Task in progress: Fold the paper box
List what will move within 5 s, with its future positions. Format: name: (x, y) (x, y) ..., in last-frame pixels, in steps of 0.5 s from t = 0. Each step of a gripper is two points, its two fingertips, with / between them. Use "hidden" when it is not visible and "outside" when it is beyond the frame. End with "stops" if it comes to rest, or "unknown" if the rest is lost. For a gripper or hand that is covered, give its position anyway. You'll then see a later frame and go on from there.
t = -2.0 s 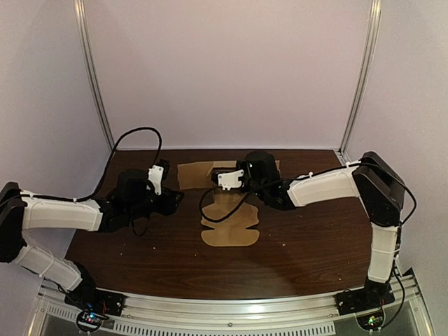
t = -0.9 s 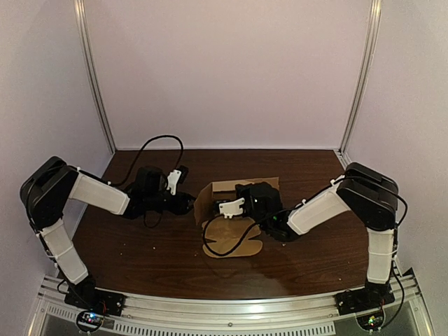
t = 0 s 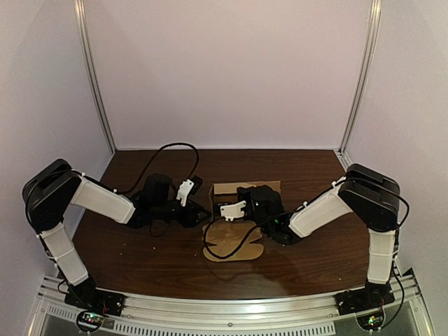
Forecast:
brown cardboard box: (238, 219) (239, 219) (241, 223) (241, 226) (241, 228) (242, 231) (244, 234) (245, 234) (246, 234) (249, 237) (253, 237)
left gripper: (211, 213)/(211, 216) (216, 213)/(216, 216) (217, 216)/(217, 218) (214, 210)/(214, 212) (214, 208)/(214, 211) (216, 213)/(216, 215) (218, 221)/(218, 223) (222, 234)/(222, 236) (221, 232)/(221, 234) (224, 222)/(224, 224) (230, 228)/(230, 230)
right gripper: (237, 188)/(237, 192) (239, 188)/(239, 192) (241, 189)/(241, 193) (242, 190)/(242, 194) (243, 191)/(243, 195) (243, 195)/(243, 199) (241, 199)/(242, 203) (243, 202)/(243, 206) (244, 204)/(244, 208) (238, 210)/(239, 214) (240, 211)/(241, 214)

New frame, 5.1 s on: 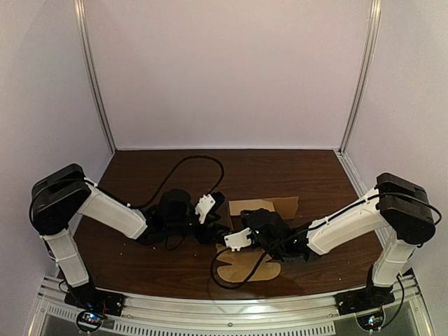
brown cardboard box: (253, 237) (255, 237) (257, 236) (261, 234) (267, 229) (278, 225) (283, 226) (284, 226) (284, 226) (283, 228) (275, 235)
left gripper: (230, 229)/(230, 231) (234, 226)/(234, 229) (238, 224)/(238, 226) (243, 221)/(243, 223) (250, 218)/(250, 220) (255, 214)/(255, 217) (258, 217)/(258, 220) (254, 211)/(254, 213) (242, 199)/(241, 202) (240, 206)/(239, 209) (234, 210)/(234, 212)
right gripper: (241, 211)/(242, 214) (244, 207)/(245, 211) (248, 204)/(249, 208) (253, 201)/(254, 205) (261, 197)/(262, 201) (272, 192)/(273, 195) (277, 188)/(278, 191) (285, 181)/(287, 184) (295, 178)/(298, 180) (297, 182)/(299, 184) (297, 185)/(299, 187)

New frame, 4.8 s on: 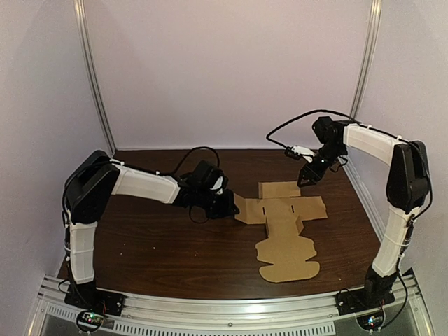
brown cardboard box: (283, 230) (266, 241) (262, 241) (260, 240) (261, 240) (261, 240) (261, 240) (260, 240) (261, 240) (264, 218) (254, 212)
left gripper: (239, 210)/(238, 213) (230, 209)/(229, 212) (226, 209)/(225, 212) (225, 209)/(225, 212) (225, 210)/(224, 213) (225, 210)/(224, 213) (225, 210)/(224, 213) (225, 210)/(224, 213) (225, 210)/(224, 213) (212, 196)/(211, 199) (192, 197)/(192, 200)
right gripper: (298, 184)/(300, 186) (297, 185)/(299, 188) (291, 196)/(293, 198) (288, 195)/(290, 197) (280, 196)/(283, 198) (279, 196)/(281, 199) (279, 196)/(282, 198) (280, 196)/(283, 198) (280, 196)/(283, 198) (279, 174)/(281, 177) (268, 177)/(269, 181)

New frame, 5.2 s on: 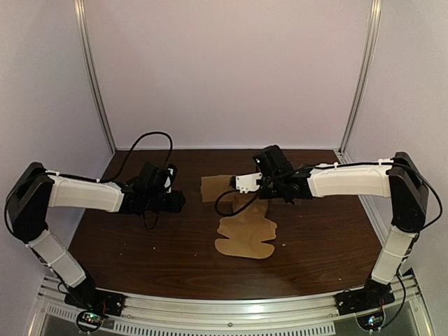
brown cardboard box: (249, 212) (246, 220) (247, 224) (247, 228) (249, 230) (249, 231) (246, 232) stops
left gripper: (186, 200)/(185, 202) (195, 201)/(194, 204) (205, 207)/(205, 210) (211, 216)/(211, 218) (220, 219)/(220, 222) (228, 218)/(228, 222) (229, 215)/(229, 221) (231, 212)/(231, 221) (227, 211)/(227, 217) (227, 212)/(228, 215) (229, 210)/(231, 213)
right gripper: (263, 182)/(264, 186) (255, 189)/(255, 193) (253, 193)/(253, 197) (252, 196)/(252, 199) (252, 197)/(252, 200) (250, 197)/(250, 201) (249, 198)/(248, 201) (247, 198)/(246, 202) (246, 198)/(246, 201) (246, 193)/(247, 196) (239, 195)/(242, 198)

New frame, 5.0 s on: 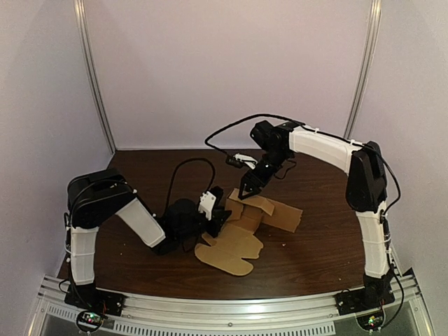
brown cardboard box: (244, 230) (248, 230) (249, 232) (246, 232) (246, 232) (244, 234) (243, 236) (244, 237) (240, 235) (235, 233) (234, 233)
left gripper: (230, 210)/(232, 213) (241, 212)/(242, 214) (247, 213)/(249, 215) (246, 212)/(248, 214) (244, 211)/(246, 213) (241, 210)/(243, 212) (239, 210)/(241, 212) (239, 210)/(241, 212) (236, 209)/(239, 212) (231, 207)/(236, 213) (221, 211)/(228, 215)
right gripper: (239, 197)/(242, 200) (245, 198)/(247, 201) (249, 200)/(251, 203) (249, 201)/(252, 204) (249, 201)/(251, 203) (247, 201)/(249, 203) (246, 201)/(248, 203) (245, 202)/(248, 204) (245, 199)/(247, 202) (246, 194)/(248, 201) (252, 196)/(255, 202)

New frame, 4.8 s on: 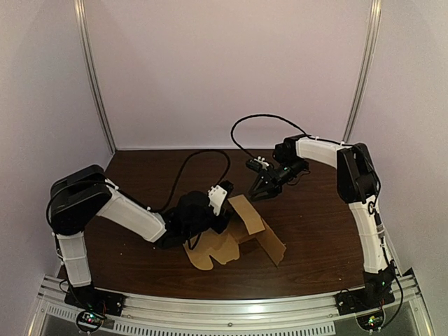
brown cardboard box: (234, 233) (234, 233) (241, 224) (230, 230) (229, 231) (229, 231) (229, 231) (229, 231) (232, 229) (242, 222) (249, 218)
left gripper: (227, 208)/(233, 214) (216, 213)/(223, 216) (203, 205)/(212, 205) (201, 170)/(214, 174) (173, 109)/(181, 113) (154, 81)/(159, 86) (160, 120)/(164, 126) (165, 158)/(169, 167) (169, 185)/(172, 195) (166, 186)/(169, 196) (165, 187)/(167, 197)
right gripper: (249, 193)/(251, 200) (254, 199)/(260, 203) (258, 200)/(262, 204) (276, 196)/(282, 199) (278, 189)/(283, 193) (274, 187)/(278, 191) (264, 194)/(267, 197) (253, 201)/(257, 203) (249, 204)/(252, 207) (257, 202)/(260, 205) (262, 200)/(266, 204)

